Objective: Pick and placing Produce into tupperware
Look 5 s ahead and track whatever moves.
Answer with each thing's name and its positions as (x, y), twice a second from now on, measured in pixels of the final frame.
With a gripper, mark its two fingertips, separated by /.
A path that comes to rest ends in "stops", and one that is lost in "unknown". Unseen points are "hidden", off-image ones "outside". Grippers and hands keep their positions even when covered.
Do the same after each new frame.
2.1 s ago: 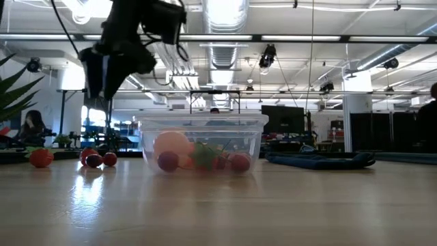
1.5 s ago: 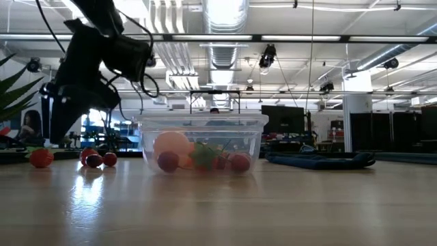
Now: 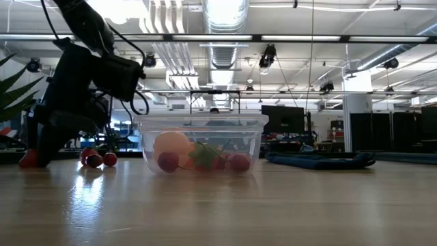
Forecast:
red strawberry: (33, 159) (47, 154) (112, 115) (183, 117) (207, 149) (210, 156) stops
robot's left gripper: (32, 164)/(39, 171) (34, 166)/(39, 171) (99, 133)/(105, 132) (192, 122)/(194, 115) (198, 130)/(206, 120) (90, 101)/(108, 102) (78, 150)/(105, 152) (79, 165)/(106, 168) (85, 168)/(103, 170) (92, 165)/(103, 166) (123, 135)/(130, 135)

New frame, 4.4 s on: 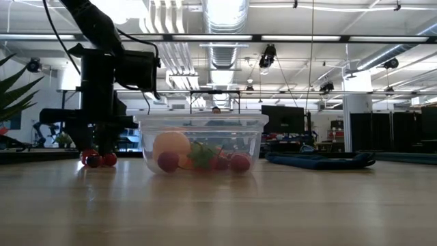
red strawberry: (90, 157) (85, 157) (76, 157) (63, 158) (59, 159) (61, 159) (64, 159) (63, 159) (63, 158) (61, 158) (79, 157)
robot's left gripper: (90, 167)/(102, 169) (111, 147)/(118, 147) (96, 134)/(104, 135) (68, 135)/(71, 134) (70, 143)/(51, 143) (67, 157)/(39, 158) (76, 158)/(52, 161) (65, 140)/(42, 140) (53, 154)/(49, 156) (44, 163)/(44, 167) (77, 155)/(85, 157)

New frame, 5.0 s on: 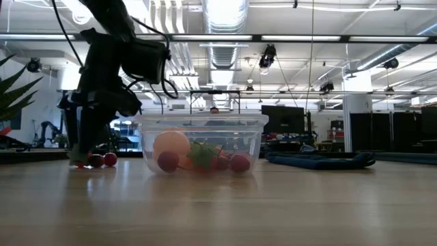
red strawberry: (79, 157) (73, 157) (70, 158) (70, 158) (70, 158) (70, 159) (68, 158) (67, 158) (82, 148) (160, 96) (198, 109)
robot's left gripper: (77, 155)/(85, 157) (106, 151)/(109, 150) (99, 131)/(76, 128) (91, 149)/(64, 148) (83, 157)/(51, 156) (87, 167)/(55, 168) (89, 168)/(69, 170) (83, 168)/(68, 170) (86, 165)/(72, 168) (154, 120)/(145, 123) (213, 109)/(206, 104)

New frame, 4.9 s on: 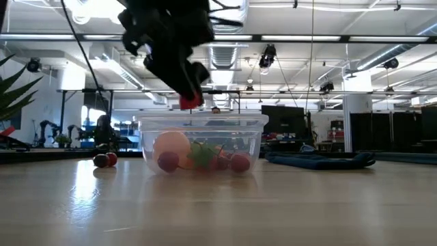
red strawberry: (191, 100) (225, 146) stops
red grape: (110, 159) (110, 159) (110, 159) (110, 159) (110, 159) (111, 159) (113, 159) (164, 121) (198, 141) stops
robot's left gripper: (204, 104)/(196, 100) (208, 110)/(198, 100) (111, 126)/(100, 123) (111, 141)/(125, 137) (106, 155)/(122, 153) (108, 167)/(124, 166) (114, 170)/(122, 169) (181, 95)/(185, 89) (201, 116)/(205, 104) (125, 116)/(112, 115) (112, 147)/(96, 147)

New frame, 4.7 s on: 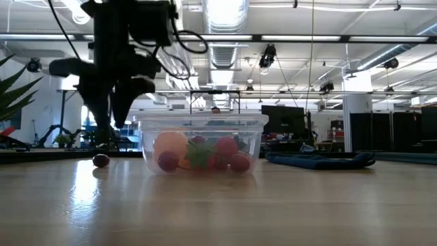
dark purple grape: (101, 161) (101, 161) (101, 161) (99, 161) (141, 142) (193, 119) hidden hidden hidden hidden hidden
robot's left gripper: (122, 131)/(106, 131) (120, 152)/(104, 153) (112, 164)/(95, 166) (108, 170)/(97, 172) (138, 136)/(134, 137) (200, 121)/(197, 121) (214, 82)/(225, 73) (185, 96)/(198, 89) (162, 137)/(173, 134) (170, 147)/(182, 147) (166, 159)/(179, 160)

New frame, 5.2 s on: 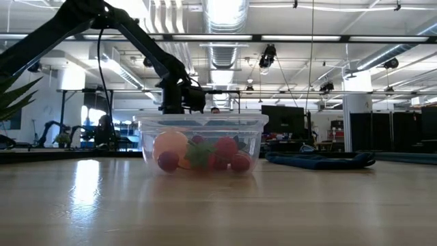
robot's left gripper: (167, 161)/(178, 161) (171, 161)/(175, 161) (186, 131)/(189, 129) (189, 101)/(189, 95) (193, 109)/(197, 103) (167, 132)/(178, 128) (204, 117)/(197, 122) (199, 133)/(192, 137) (196, 147)/(189, 150) (191, 156)/(185, 158) (190, 155)/(187, 157)

